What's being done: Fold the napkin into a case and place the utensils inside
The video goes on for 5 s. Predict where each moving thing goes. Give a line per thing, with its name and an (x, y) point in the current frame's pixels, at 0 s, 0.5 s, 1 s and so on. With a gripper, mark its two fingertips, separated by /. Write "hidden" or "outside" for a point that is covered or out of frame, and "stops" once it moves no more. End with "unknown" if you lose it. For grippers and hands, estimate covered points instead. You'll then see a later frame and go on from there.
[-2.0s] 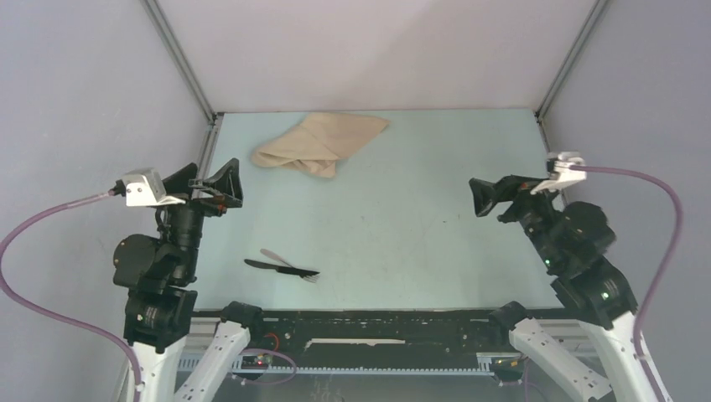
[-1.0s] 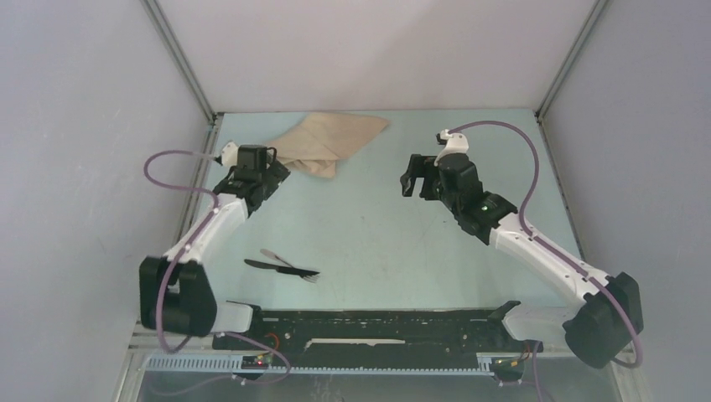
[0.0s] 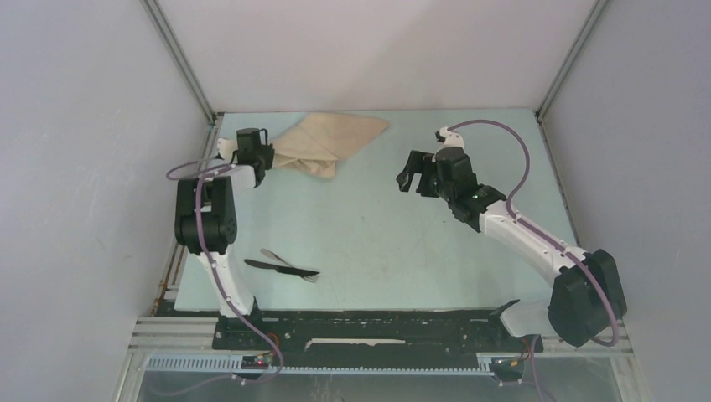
beige cloth napkin: (322, 141) (336, 159) (363, 226) (363, 228) (363, 228) (363, 228) (364, 227) (369, 221) (374, 191) (371, 178) (393, 185)
robot's left gripper: (272, 150)/(272, 150) (358, 182)/(358, 182) (369, 250)/(390, 256) (308, 225)/(335, 218) (310, 180)/(330, 169) (311, 182)/(329, 171) (315, 184)/(323, 178) (314, 179)/(314, 179) (293, 126)/(293, 126) (255, 115)/(255, 115) (298, 76)/(298, 76)
robot's right gripper: (400, 178)/(427, 181) (432, 184)/(457, 195) (426, 208)/(450, 216) (389, 234)/(413, 234) (398, 181)/(419, 180) (398, 179)/(417, 177) (406, 179)/(409, 179) (422, 181)/(422, 181) (462, 141)/(462, 141) (504, 149)/(504, 149) (518, 123)/(518, 123)

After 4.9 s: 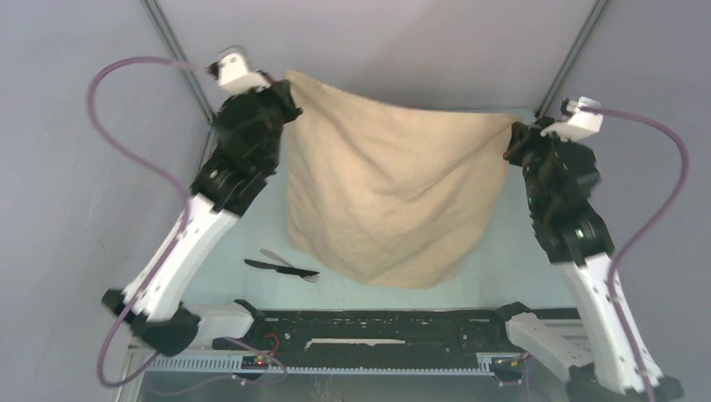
beige cloth napkin: (392, 184) (400, 188) (403, 187) (404, 185) stops
robot's left gripper: (288, 81)/(288, 81) (336, 108)/(337, 108) (313, 127)/(329, 120) (322, 221)/(340, 215) (323, 225)/(340, 220) (321, 224)/(338, 219) (321, 224)/(338, 219) (320, 237)/(337, 230) (312, 241)/(331, 233) (309, 236)/(327, 231) (308, 235)/(326, 231)
robot's right gripper: (515, 124)/(515, 124) (483, 136)/(485, 136) (473, 172)/(492, 180) (477, 228)/(494, 250) (482, 237)/(485, 251) (483, 239)/(483, 249) (491, 246)/(491, 246) (495, 249)/(505, 270) (492, 234)/(509, 252) (487, 243)/(502, 257) (488, 244)/(500, 254)

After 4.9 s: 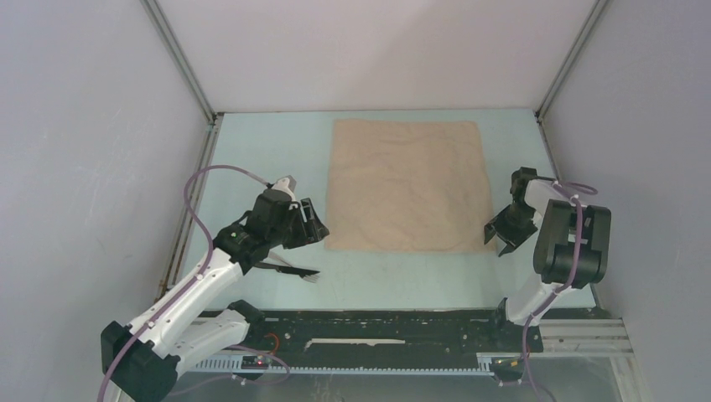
beige cloth napkin: (409, 188) (409, 188) (411, 188) (413, 190) (413, 191) (413, 191) (414, 192) (415, 192) (412, 209) (418, 207) (417, 192)
robot's left gripper: (309, 236)/(327, 231) (303, 239)/(329, 230) (318, 260)/(338, 246) (322, 254)/(334, 243) (324, 248)/(333, 238) (328, 253)/(337, 243) (335, 247)/(335, 247) (332, 213)/(332, 213) (283, 134)/(283, 134) (337, 88)/(337, 88) (350, 119)/(350, 119)
robot's right gripper: (488, 244)/(501, 255) (490, 245)/(490, 245) (491, 239)/(491, 239) (491, 249)/(491, 249) (496, 246)/(496, 246) (496, 246)/(496, 246) (496, 246)/(496, 246) (499, 217)/(499, 217) (556, 185)/(556, 185) (529, 125)/(529, 125) (499, 132)/(499, 132)

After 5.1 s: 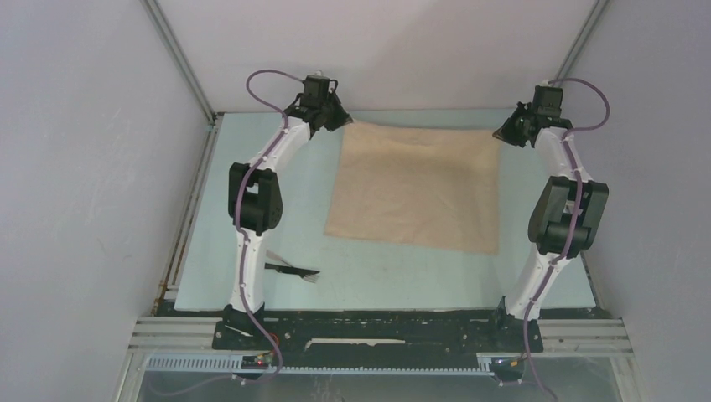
beige cloth napkin: (416, 188) (414, 204) (417, 211) (414, 210) (415, 206) (416, 200) (413, 200) (414, 206) stops
robot's left gripper: (352, 120)/(352, 120) (338, 189)/(338, 189) (336, 230)/(336, 230) (339, 211)/(339, 211) (342, 203)/(342, 203) (345, 117)/(345, 117) (341, 164)/(341, 164) (338, 216)/(338, 216) (336, 224)/(336, 224) (336, 226)/(336, 226) (336, 231)/(336, 231)
robot's right gripper: (497, 135)/(497, 135) (494, 204)/(494, 204) (495, 245)/(495, 245) (495, 240)/(495, 240) (494, 225)/(494, 225) (507, 139)/(507, 139) (492, 181)/(492, 181) (492, 225)/(492, 225) (496, 232)/(496, 232) (494, 238)/(494, 238) (495, 240)/(495, 240)

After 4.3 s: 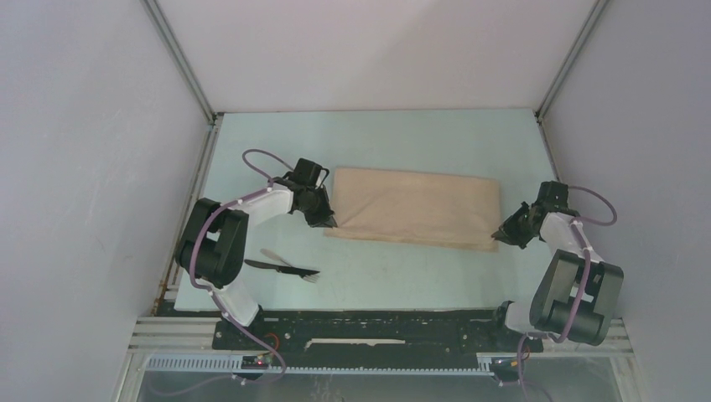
robot's left gripper: (336, 225)/(336, 225) (335, 229)/(335, 229) (335, 230)/(335, 230) (335, 230)/(335, 230) (335, 230)/(335, 230) (328, 232)/(333, 230) (330, 220)/(345, 215) (333, 229)/(348, 223) (361, 186)/(374, 175) (351, 172)/(359, 156) (344, 167)/(352, 151)
robot's right gripper: (495, 236)/(495, 236) (495, 240)/(495, 240) (494, 243)/(494, 243) (493, 243)/(493, 243) (493, 244)/(493, 244) (498, 229)/(512, 245) (483, 215)/(503, 236) (481, 226)/(499, 247) (456, 176)/(471, 192) (458, 169)/(462, 187) (478, 161)/(478, 181)

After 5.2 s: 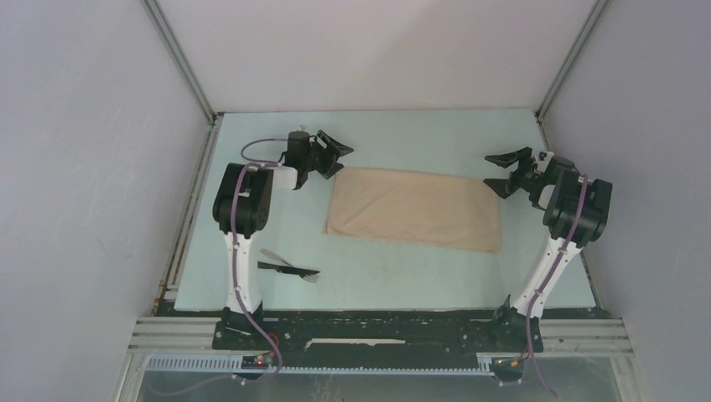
robot's left gripper: (342, 165)/(351, 150) (360, 157)/(373, 143) (355, 188)/(374, 177) (353, 213)/(372, 206) (348, 216)/(366, 211) (346, 218)/(364, 213) stops
robot's right gripper: (487, 158)/(486, 178) (470, 146)/(476, 166) (472, 198)/(496, 212) (418, 154)/(432, 171) (396, 155)/(405, 173) (404, 151)/(412, 169) (481, 179)/(505, 193) (483, 213)/(509, 223) (479, 216)/(504, 225) (478, 223)/(496, 228) (481, 224)/(481, 224)

